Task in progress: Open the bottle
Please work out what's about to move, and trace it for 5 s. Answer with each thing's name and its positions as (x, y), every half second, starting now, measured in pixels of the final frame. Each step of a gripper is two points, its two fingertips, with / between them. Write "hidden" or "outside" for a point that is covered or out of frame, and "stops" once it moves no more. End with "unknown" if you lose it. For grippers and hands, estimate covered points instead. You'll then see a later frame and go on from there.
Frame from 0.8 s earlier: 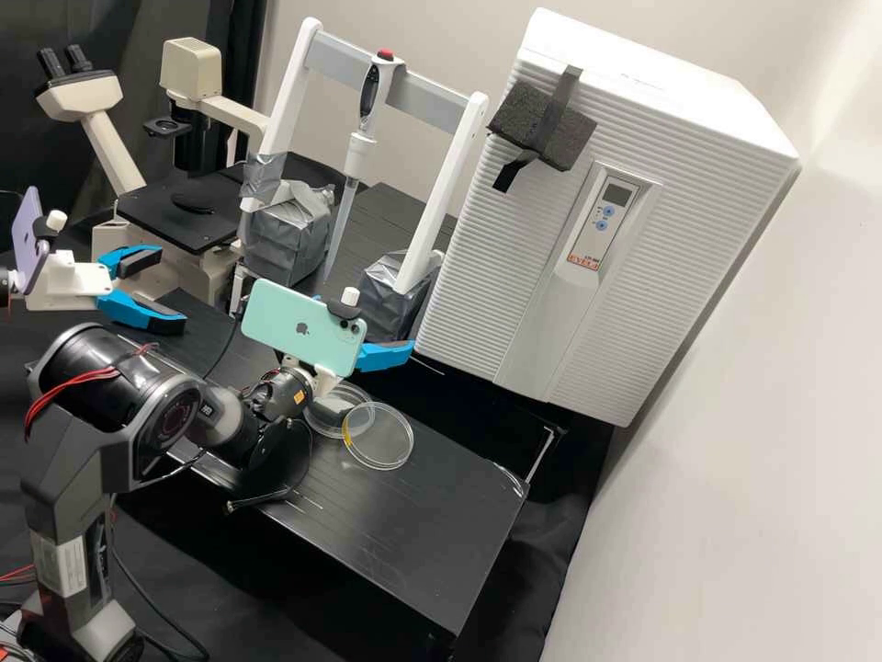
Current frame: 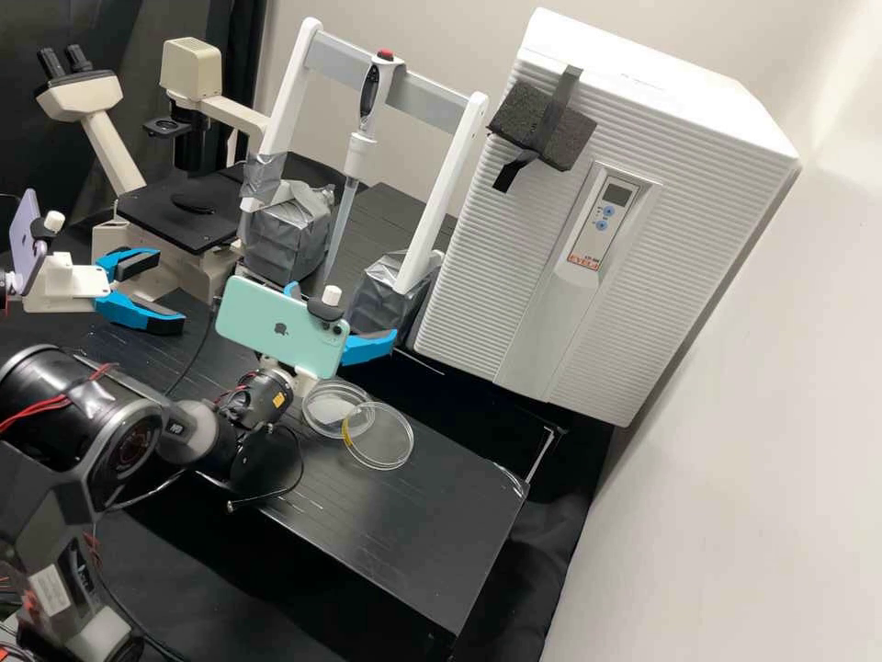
robot's right gripper: (396, 341)/(283, 284) (354, 344)/(239, 300) (353, 342)/(239, 300) (343, 322)/(260, 292) (328, 315)/(298, 304) (328, 315)/(298, 303) (325, 310)/(295, 298) (320, 308)/(290, 296) (320, 308)/(290, 296) (321, 303)/(290, 292) (320, 292)/(288, 281)

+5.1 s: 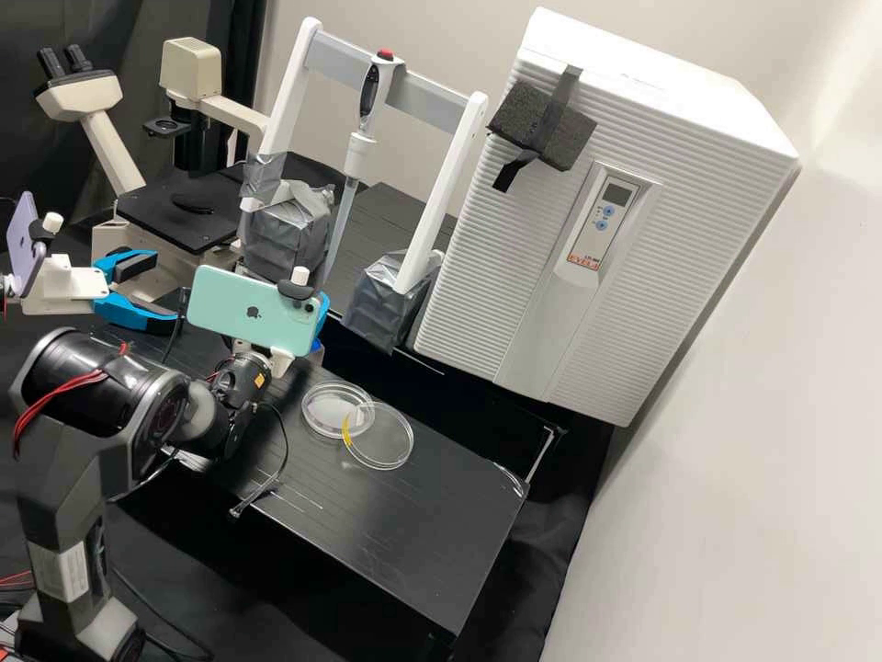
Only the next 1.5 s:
bottle cap: hidden (269, 297) (252, 319) (245, 332)
robot's right gripper: (322, 295)/(291, 283) (302, 296)/(269, 285) (262, 320)/(228, 312) (262, 332)/(227, 324)

